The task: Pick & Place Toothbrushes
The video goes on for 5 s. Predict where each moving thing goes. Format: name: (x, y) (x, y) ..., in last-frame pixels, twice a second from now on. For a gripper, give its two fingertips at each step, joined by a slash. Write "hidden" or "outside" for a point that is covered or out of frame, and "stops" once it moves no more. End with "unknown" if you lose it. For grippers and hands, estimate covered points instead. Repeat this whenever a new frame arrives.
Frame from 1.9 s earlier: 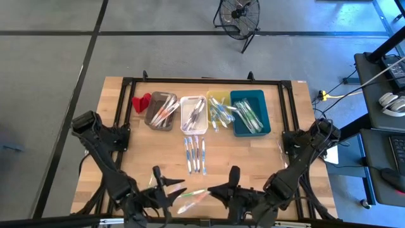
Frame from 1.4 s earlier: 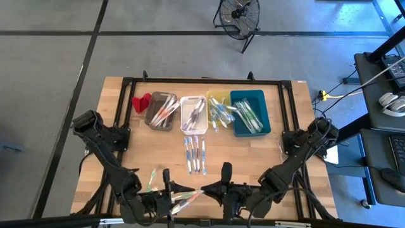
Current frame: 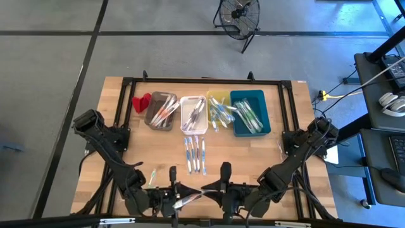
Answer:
wrapped red toothbrush: (191, 198) (177, 174) (168, 133) (166, 125) (165, 116) (165, 112) (165, 112) (165, 113) (165, 113) hidden hidden
robot's left gripper: (200, 195)/(200, 196) (184, 168)/(185, 168) (176, 126)/(176, 127) (152, 106)/(153, 107) (157, 108)/(157, 108) (165, 108)/(165, 109) (159, 114)/(159, 114) (158, 114)/(160, 117) (152, 112)/(156, 117) (147, 118)/(150, 124) (146, 129)/(150, 135)
robot's right gripper: (201, 191)/(201, 187) (205, 192)/(207, 174) (207, 194)/(209, 175) (208, 192)/(208, 176) (206, 194)/(205, 179) (206, 194)/(205, 182) (206, 194)/(205, 182) (204, 191)/(203, 179) (207, 190)/(207, 177) (206, 166)/(209, 155) (199, 159)/(205, 149)

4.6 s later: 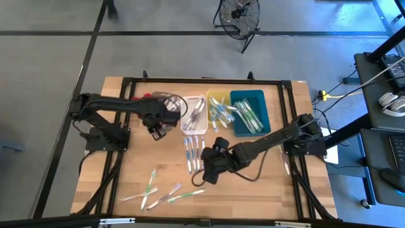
blue and white toothbrush: (204, 156) (204, 157) (204, 157) (208, 157) (214, 156) (220, 156) (224, 142) (229, 128) (228, 120) (225, 117) (222, 113)
blue and white toothbrush: (188, 156) (188, 156) (188, 156) (186, 158) (183, 161) (179, 165) stops
blue and white toothbrush: (192, 155) (192, 155) (192, 155) (190, 156) (187, 157) (183, 159) stops
robot's left gripper: (147, 120)/(151, 126) (147, 133)/(151, 139) (151, 137)/(155, 144) (155, 139)/(158, 146) (158, 140)/(162, 146) (161, 143)/(165, 149) (164, 143)/(168, 149) stops
robot's right gripper: (204, 165)/(208, 154) (199, 158)/(205, 149) (201, 157)/(206, 149) (204, 156)/(208, 149) (205, 154)/(206, 153) (212, 156)/(212, 155) (223, 149)/(223, 148) (224, 131)/(225, 131) (225, 113)/(225, 113) (222, 113)/(222, 113) (216, 110)/(220, 109)

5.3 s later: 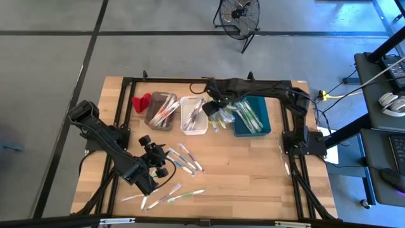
green and white toothbrush: (149, 189) (149, 189) (149, 189) (149, 189) (149, 189) (148, 188) (148, 188) (150, 186) (162, 176) (173, 166) (185, 165)
orange and white toothbrush: (139, 195) (139, 195) (139, 195) (139, 195) (139, 195) (139, 195) (139, 195) (140, 192) (146, 178) (153, 165) (152, 163)
robot's left gripper: (166, 145)/(169, 151) (166, 145)/(169, 151) (163, 151)/(166, 159) (157, 155)/(163, 164) (145, 163)/(152, 168) (148, 172)/(154, 177) (150, 175)/(156, 181) (155, 177)/(156, 179) (168, 163)/(168, 163) (184, 155)/(184, 155) (188, 160)/(188, 160)
robot's right gripper: (213, 109)/(217, 107) (212, 110)/(214, 108) (208, 132)/(209, 131) (212, 158)/(212, 157) (214, 168)/(214, 166) (213, 168)/(214, 165) (213, 169)/(214, 164) (213, 170)/(214, 164) (211, 171)/(213, 164) (210, 170)/(212, 162) (199, 170)/(201, 162)

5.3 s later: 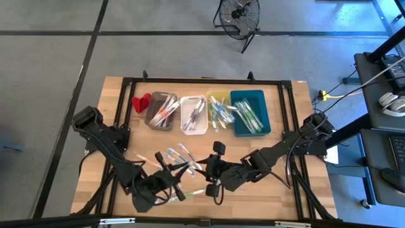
green and white toothbrush: (192, 165) (198, 167) (200, 167) hidden hidden hidden hidden hidden (244, 114) stops
robot's left gripper: (191, 162)/(191, 162) (199, 165)/(199, 166) (201, 166)/(201, 166) (203, 170)/(203, 171) (199, 175)/(200, 180) (191, 181)/(191, 188) (186, 183)/(186, 189) (185, 184)/(184, 190) (184, 184)/(184, 190) (183, 188)/(183, 194) (182, 171)/(181, 177)
robot's right gripper: (195, 169)/(196, 162) (193, 168)/(194, 163) (191, 170)/(192, 163) (192, 169)/(192, 168) (211, 166)/(211, 165) (238, 151)/(238, 150) (248, 121)/(248, 120) (248, 113)/(249, 112) (246, 114)/(249, 112) (246, 115)/(251, 111) (247, 120)/(253, 114)

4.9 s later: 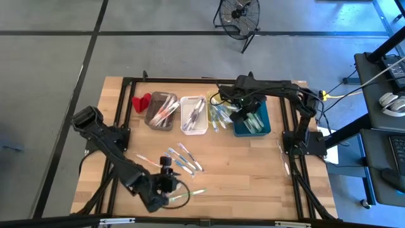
blue and white toothbrush: (179, 165) (179, 165) (179, 165) (179, 165) (179, 165) hidden (186, 161) (185, 159) (190, 162) (198, 170) (204, 183)
robot's left gripper: (181, 176)/(180, 181) (181, 168)/(180, 173) (179, 159)/(178, 168) (179, 159)/(175, 170) (177, 160)/(174, 170) (177, 159)/(174, 169) (176, 164)/(175, 166) (176, 159)/(176, 159) (187, 154)/(187, 154) (194, 166)/(194, 167) (199, 180)/(199, 181)
robot's right gripper: (248, 120)/(254, 114) (250, 118)/(256, 113) (244, 135)/(248, 130) (230, 168)/(231, 163) (227, 170)/(228, 167) (226, 170)/(226, 168) (226, 170)/(226, 169) (226, 171)/(226, 168) (226, 171)/(226, 167) (212, 187)/(211, 178) (205, 189)/(204, 173)

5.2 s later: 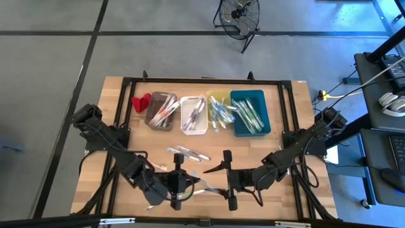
blue and white toothbrush: (205, 184) (206, 184) (207, 184) (218, 160) (224, 131) (227, 115) (225, 110) (223, 108) stops
robot's left gripper: (200, 180)/(200, 180) (199, 180)/(199, 181) (199, 181)/(198, 184) (196, 181)/(195, 188) (190, 183)/(188, 191) (188, 184)/(187, 191) (189, 181)/(188, 188) stops
robot's right gripper: (204, 189)/(203, 173) (205, 185)/(205, 182) (206, 184)/(206, 183) (215, 159)/(215, 158) (225, 120)/(225, 119) (226, 110)/(227, 109) (226, 103)/(226, 103) (223, 98)/(223, 98) (223, 96)/(223, 95) (220, 100)/(222, 98) (216, 108)/(221, 100)

